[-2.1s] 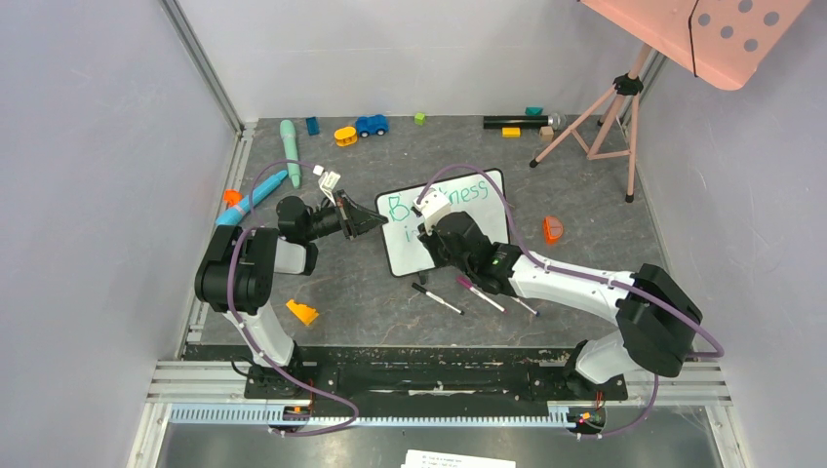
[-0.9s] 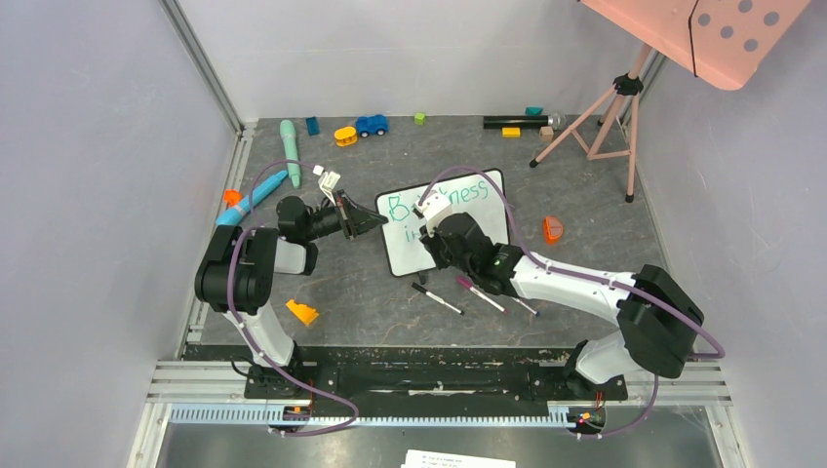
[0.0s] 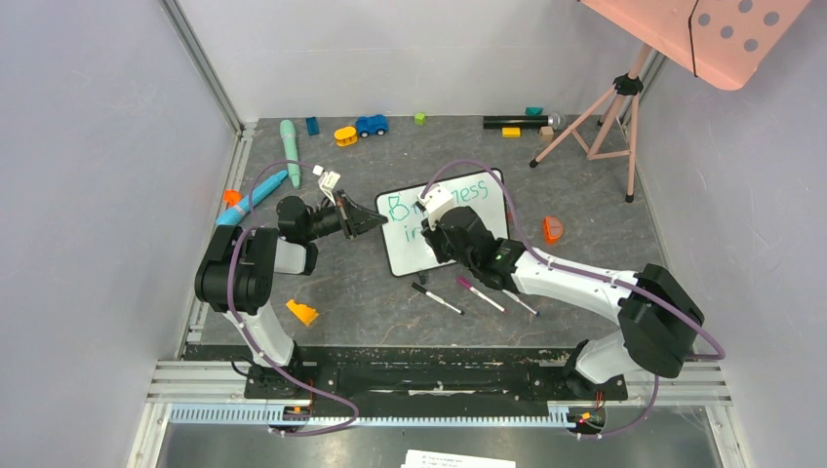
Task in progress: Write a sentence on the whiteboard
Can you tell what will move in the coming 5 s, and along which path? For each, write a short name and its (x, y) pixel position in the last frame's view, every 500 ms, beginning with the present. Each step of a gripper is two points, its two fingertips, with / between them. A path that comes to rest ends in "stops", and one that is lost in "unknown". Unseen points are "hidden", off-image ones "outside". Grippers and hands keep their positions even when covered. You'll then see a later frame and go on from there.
green-ink marker: (434, 238) (438, 239) (444, 239) (456, 239) stops
robot's right gripper: (430, 236)/(431, 235) (434, 240)/(435, 239) (437, 242)/(438, 241) (447, 236)/(448, 235) stops

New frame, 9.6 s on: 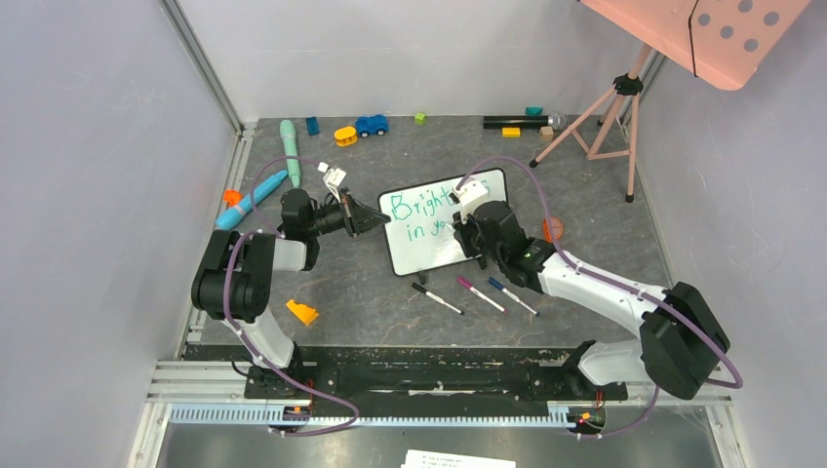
green-ink marker: (464, 233) (464, 231) (468, 229) (469, 229) (470, 233) (472, 234) (473, 231) (473, 229) (476, 232) stops
robot's right gripper: (458, 232)/(459, 231) (457, 230)/(458, 229) (460, 226)/(462, 225) (463, 227)/(464, 226) (463, 233)/(465, 232) (465, 234)/(466, 234) (467, 228)/(468, 228) (467, 227)/(468, 227) (470, 233)/(472, 232) (473, 231)/(474, 230) (476, 229)/(478, 228)

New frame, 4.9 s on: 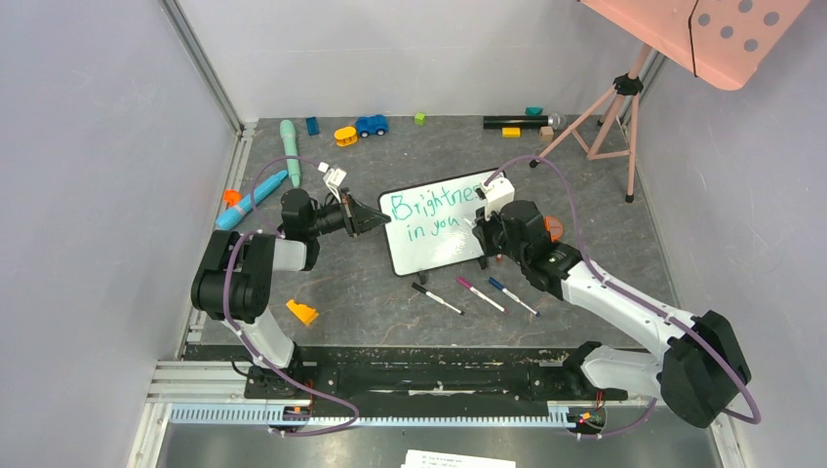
green-ink marker: (483, 230) (481, 229) (478, 229) (477, 229) (479, 231) (481, 233) (481, 233) (482, 226) (487, 225) (499, 237) (506, 240)
robot's right gripper: (476, 228)/(477, 228) (474, 231)/(475, 231) (471, 229)/(472, 229) (471, 229)/(472, 228) (473, 223)/(475, 222) (475, 233)/(476, 232) (474, 233)/(476, 232) (475, 226)/(477, 225) (479, 222)/(481, 221) (494, 233)/(495, 233) (504, 236)/(506, 236)

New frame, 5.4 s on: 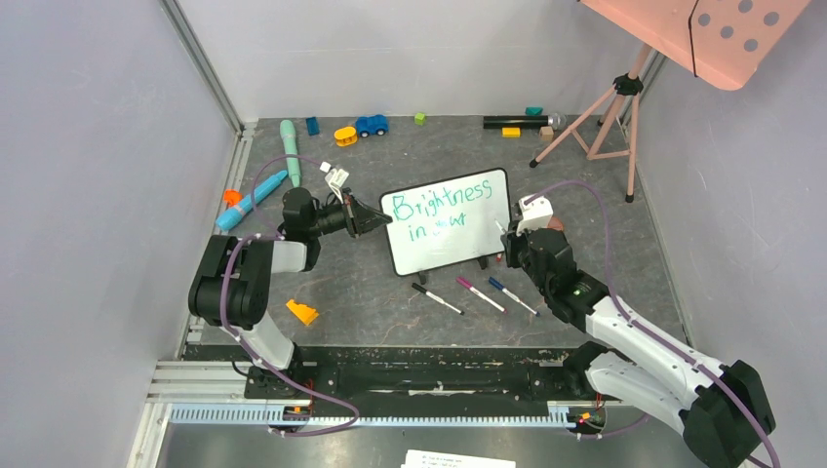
green-ink marker: (510, 242) (508, 237) (485, 248) (470, 258) (465, 260) (465, 259) stops
robot's right gripper: (505, 235)/(506, 234) (501, 231)/(502, 230) (485, 238)/(486, 238) (459, 256)/(460, 256) stops

